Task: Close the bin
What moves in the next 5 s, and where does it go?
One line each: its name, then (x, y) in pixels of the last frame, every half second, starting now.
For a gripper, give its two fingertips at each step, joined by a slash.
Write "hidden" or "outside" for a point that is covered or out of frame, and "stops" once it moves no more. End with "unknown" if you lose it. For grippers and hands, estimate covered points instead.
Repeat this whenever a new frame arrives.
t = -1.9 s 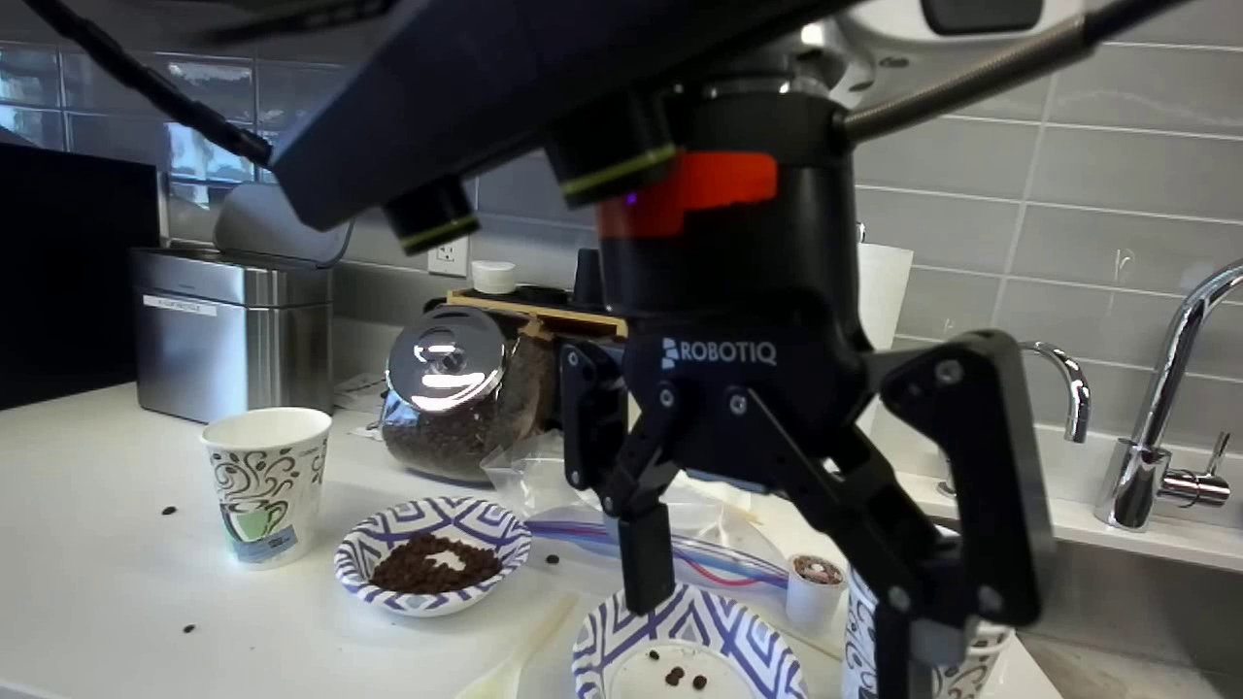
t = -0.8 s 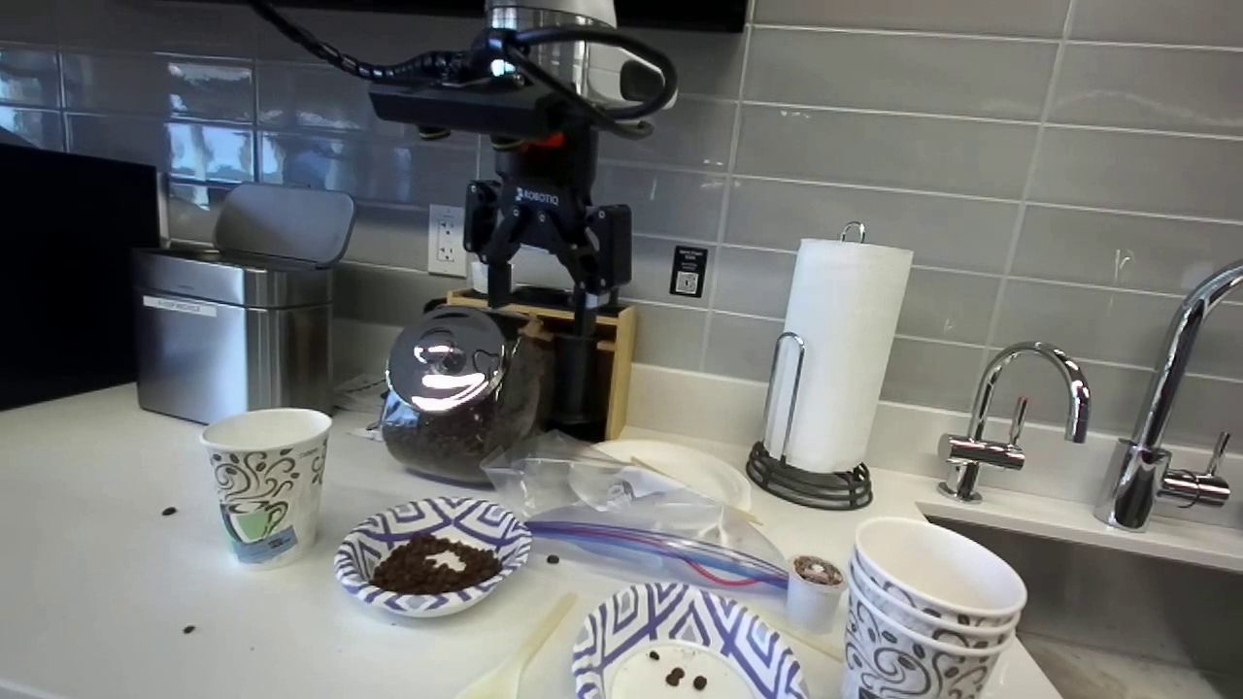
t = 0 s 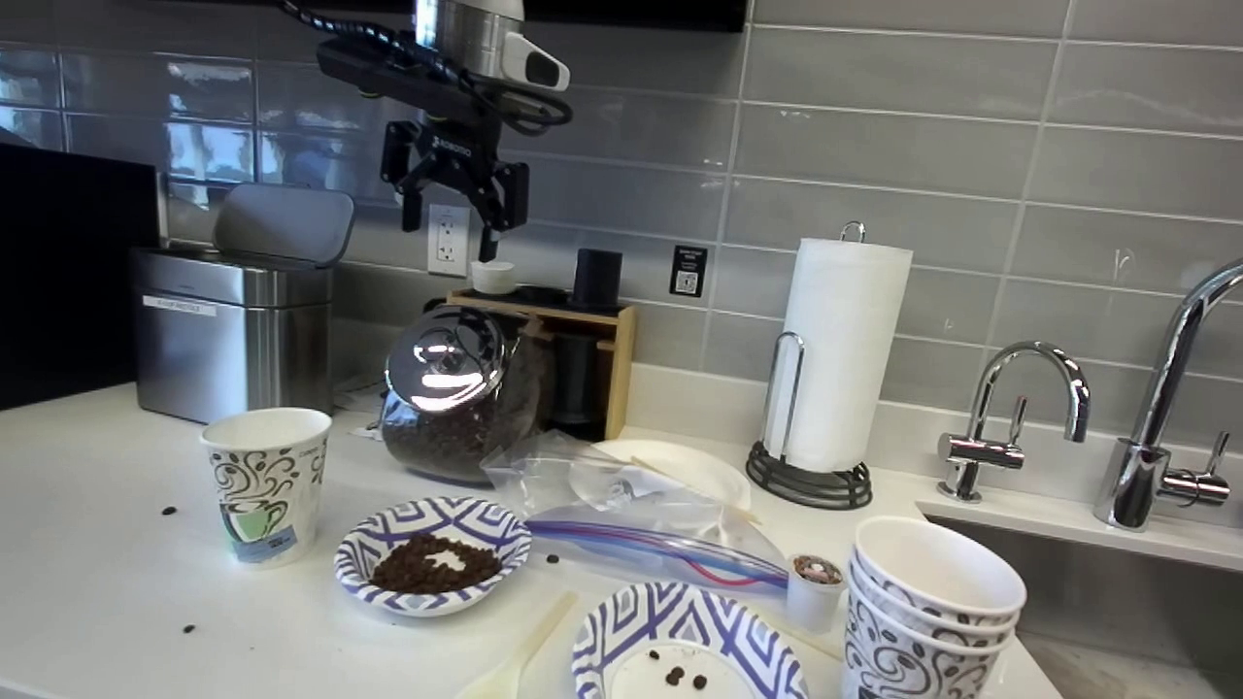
gripper: (488, 262)/(417, 235) (492, 262)/(421, 235) (452, 239)/(379, 216) (434, 217)/(364, 199) (415, 215)/(346, 195) (403, 218)/(336, 192) (376, 221)/(310, 190) (363, 223)/(298, 190) (368, 223)/(303, 192) (367, 224)/(303, 196) (352, 217)/(289, 190)

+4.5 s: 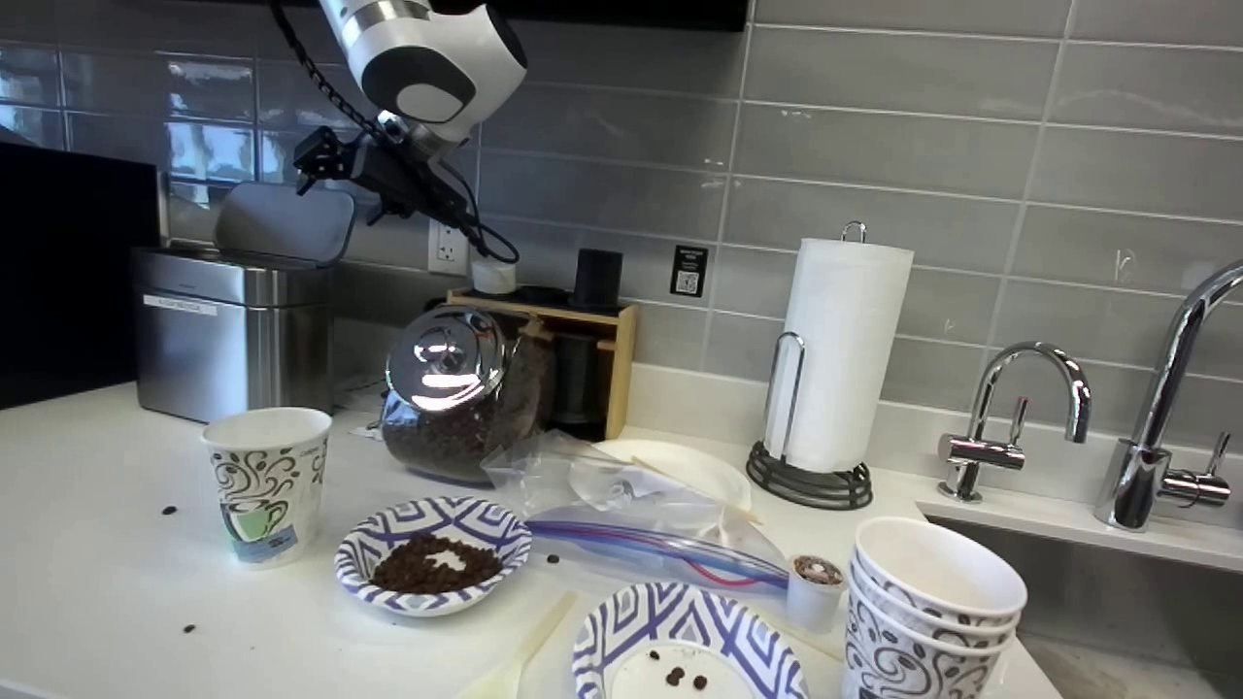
grey bin lid: (284, 225) (284, 225) (275, 221) (244, 247) (237, 254) stops
gripper: (368, 224)/(304, 197) (353, 217)/(290, 191) (335, 206)/(273, 174) (311, 207)/(251, 165) (300, 210)/(241, 160) (267, 203)/(207, 145) (258, 204)/(194, 149) (279, 221)/(209, 185) (259, 207)/(182, 174) (230, 233)/(147, 198) (192, 193)/(94, 147)

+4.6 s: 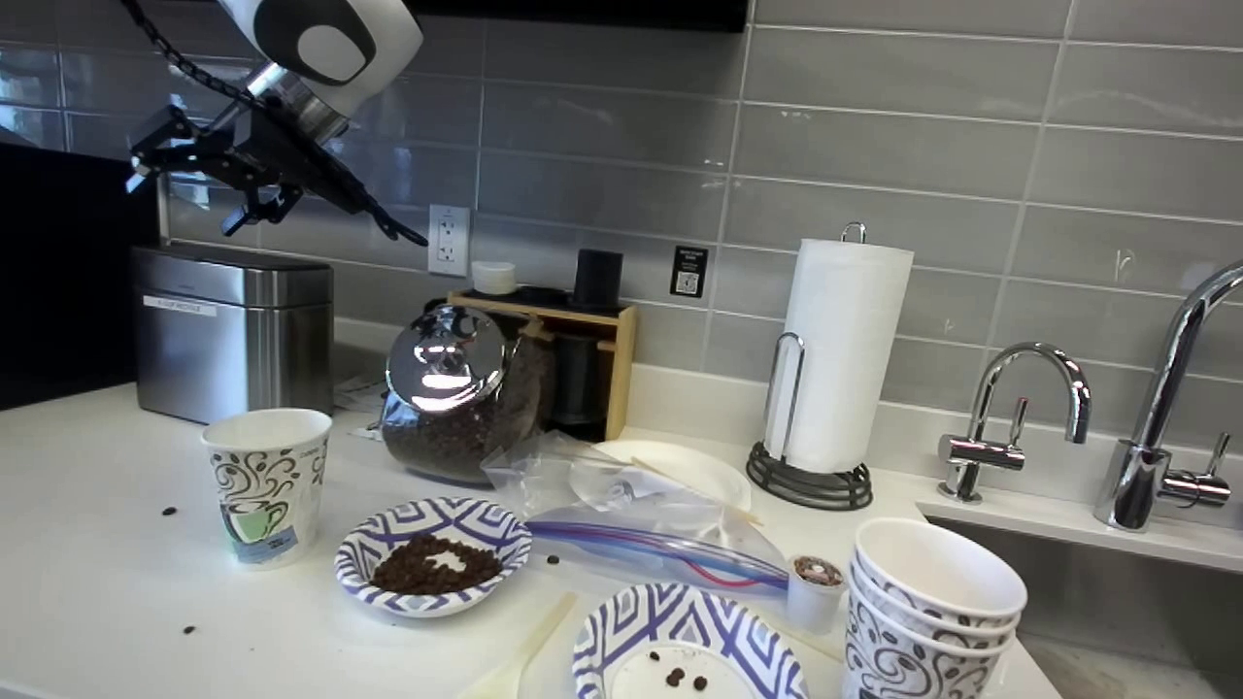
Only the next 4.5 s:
gripper: (224, 232)/(139, 196) (182, 189)/(81, 142) (108, 196)/outside (90, 201)/outside (77, 216)/outside (70, 140)/outside (131, 104)/outside (227, 73)/(112, 63) (225, 70)/(120, 67) (213, 68)/(110, 64)

